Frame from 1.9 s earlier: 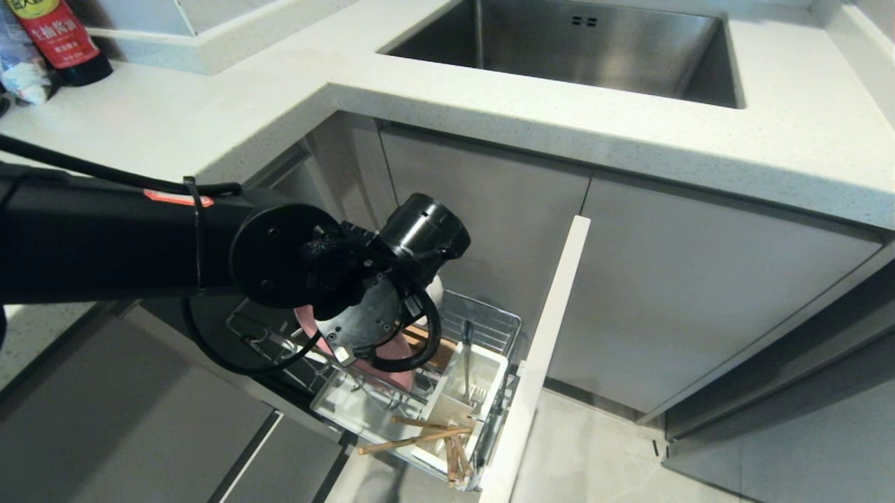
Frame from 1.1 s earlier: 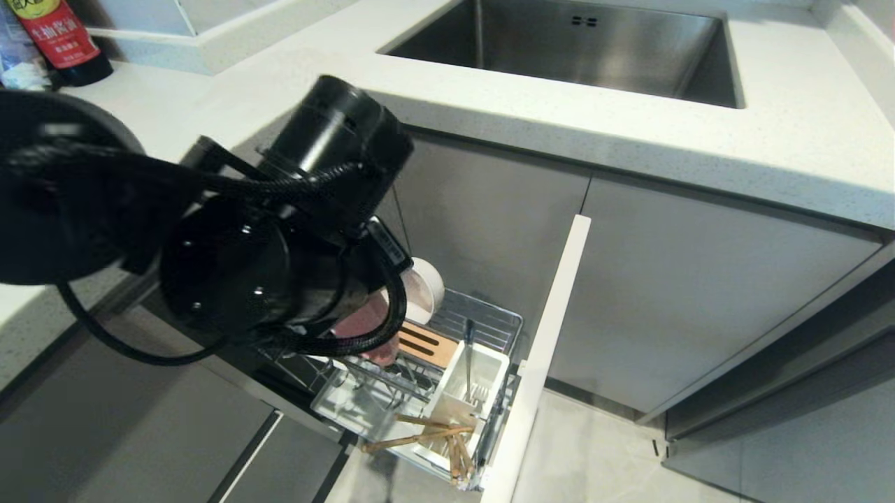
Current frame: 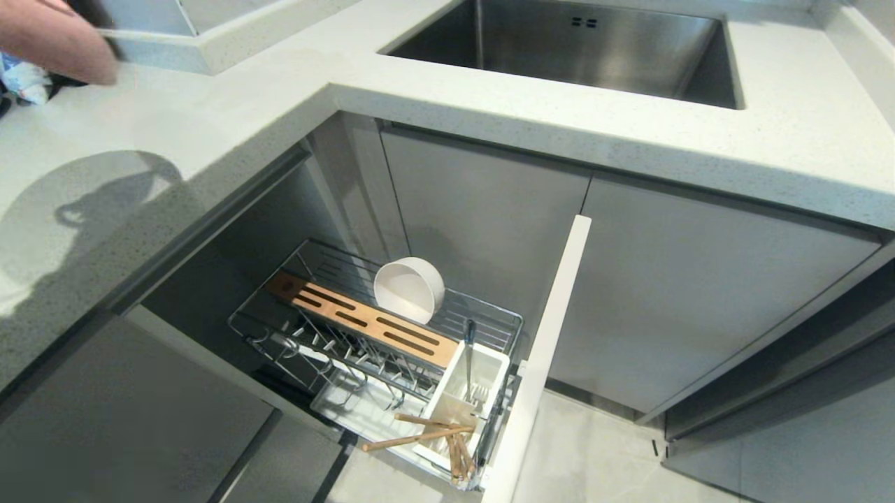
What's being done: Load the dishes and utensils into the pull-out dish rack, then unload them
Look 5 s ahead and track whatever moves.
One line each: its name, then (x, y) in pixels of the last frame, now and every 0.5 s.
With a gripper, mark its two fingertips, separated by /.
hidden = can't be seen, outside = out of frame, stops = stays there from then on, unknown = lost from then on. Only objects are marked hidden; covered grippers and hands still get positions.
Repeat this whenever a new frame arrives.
pink plate: (50, 34) hidden hidden hidden hidden hidden hidden hidden (6, 145) (14, 170) (14, 169)
robot's left gripper: outside outside outside outside outside outside outside outside outside outside/(59, 179) (2, 110)/(58, 82)

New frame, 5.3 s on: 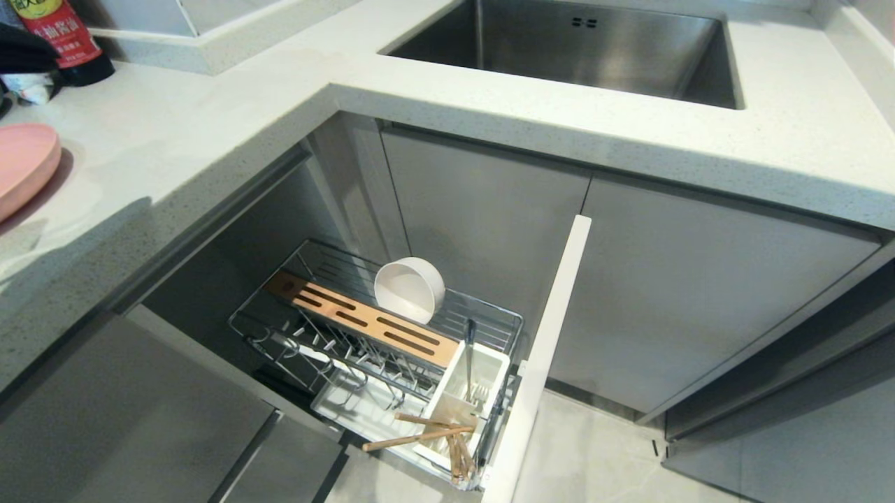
robot's left gripper: (46, 52)/(47, 50) (228, 128)/(229, 126) (334, 211)/(334, 210) (384, 256)/(385, 255) (389, 283)/(424, 259) (399, 290)/(444, 258) (410, 291)/(459, 259) (415, 285)/(466, 256) (418, 286)/(464, 262) (441, 274)/(443, 273) (440, 272)/(442, 271)

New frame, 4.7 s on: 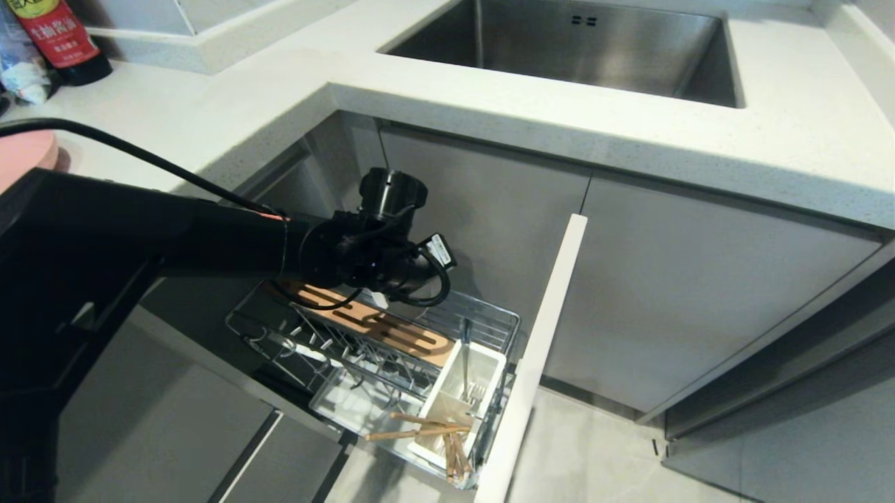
white bowl: (403, 286) (398, 275) (390, 257) (350, 194) (178, 68) hidden hidden hidden hidden hidden hidden
robot's left gripper: (440, 274)/(443, 273) (438, 265)/(440, 263) (429, 236)/(431, 235) (400, 162)/(403, 160) outside outside outside outside outside outside outside

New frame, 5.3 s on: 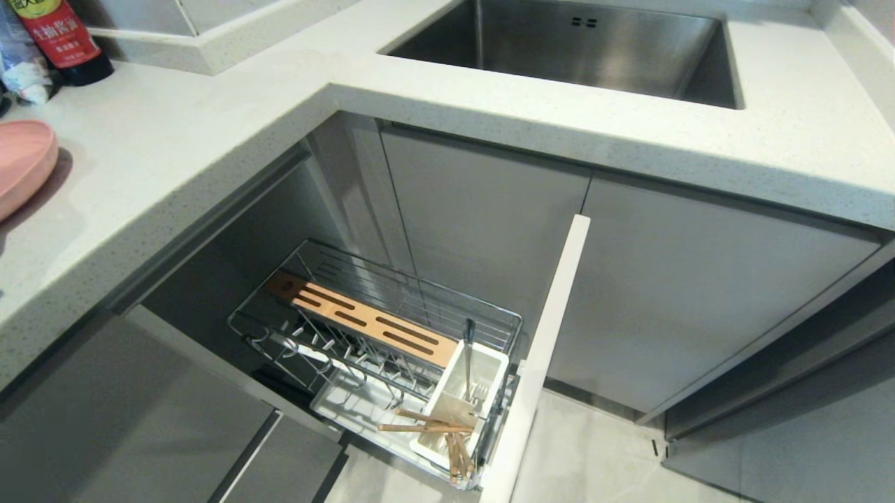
robot's left gripper: outside outside outside outside outside outside (216, 208)/(218, 207) (302, 326)/(304, 326) (315, 376)/(370, 372) (324, 424)/(402, 422) (343, 427)/(423, 416)

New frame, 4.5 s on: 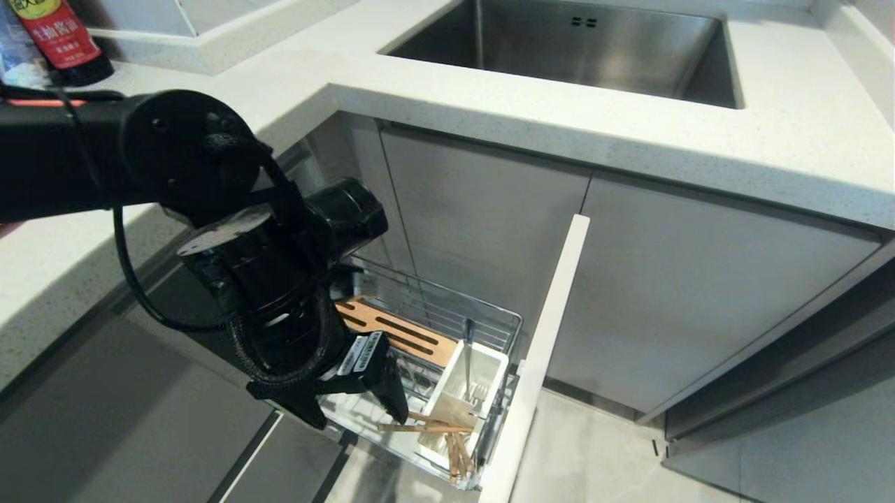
wooden chopstick: (424, 429) (424, 429) (424, 429) (424, 429) (424, 429) (426, 430) (434, 433) (422, 429) (397, 423) (363, 396) (287, 334)
robot's left gripper: (323, 427)/(402, 425) (343, 425)/(423, 414) (352, 441)/(433, 432) (365, 450)/(445, 437) (374, 454)/(453, 439) (392, 447)/(439, 437) (417, 442)/(422, 441) (405, 452)/(411, 451) (374, 454)/(380, 453) (341, 439)/(349, 439) (248, 416)/(255, 416)

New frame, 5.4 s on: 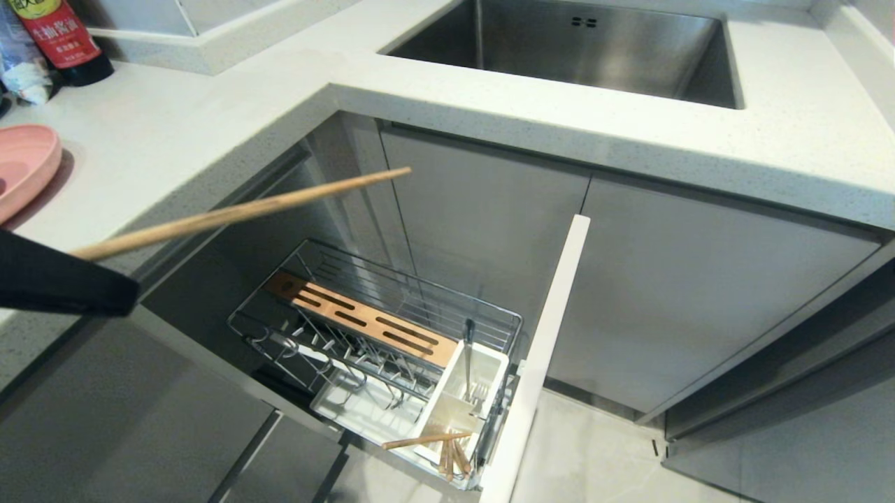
wooden chopstick: (210, 221) (105, 35) hidden hidden hidden hidden hidden hidden hidden hidden hidden
robot's left gripper: (122, 313)/(122, 311) outside outside outside outside outside outside outside outside outside/(11, 185) outside/(16, 167)

